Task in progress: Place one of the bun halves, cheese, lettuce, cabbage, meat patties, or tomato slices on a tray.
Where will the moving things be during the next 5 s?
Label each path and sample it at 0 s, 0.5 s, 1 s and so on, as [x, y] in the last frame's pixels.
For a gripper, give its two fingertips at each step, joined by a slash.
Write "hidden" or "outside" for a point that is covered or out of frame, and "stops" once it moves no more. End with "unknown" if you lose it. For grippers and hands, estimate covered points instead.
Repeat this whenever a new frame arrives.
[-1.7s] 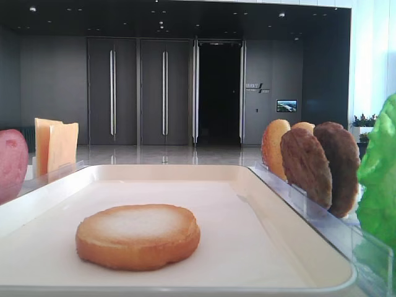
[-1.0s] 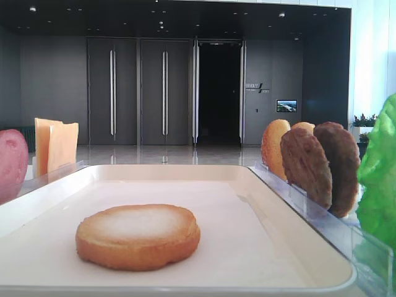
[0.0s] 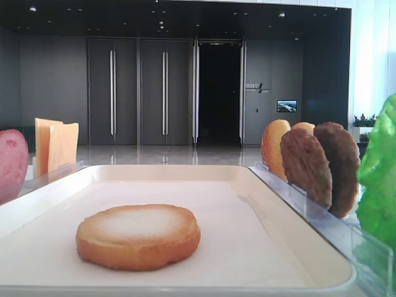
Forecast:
robot's right gripper: outside outside outside outside outside outside outside [382, 28]/outside [387, 60]/outside outside outside

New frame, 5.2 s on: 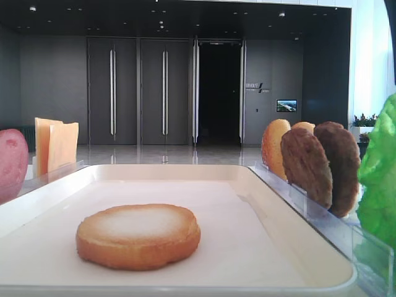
green lettuce leaf: [391, 179] [391, 177] [361, 111] [296, 67] [191, 54] [85, 44] [43, 82] [74, 129] [92, 156] [93, 165] [89, 179]
robot's right gripper: outside outside outside outside outside outside outside [88, 18]/[88, 18] [99, 57]/[99, 57] [100, 65]/[100, 65] [101, 76]/[101, 77]

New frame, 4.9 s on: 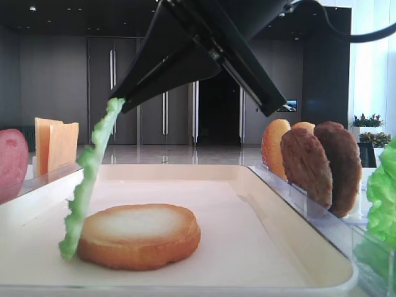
green lettuce leaf: [88, 179] [91, 183] [93, 186] [109, 182] [128, 205] [141, 222] stops
robot's right gripper: [101, 76]/[101, 77] [101, 76]/[101, 77] [106, 83]/[106, 83] [130, 88]/[134, 91] [138, 89]/[148, 97] [120, 60]/[164, 99] [191, 25]/[233, 48] outside outside outside outside

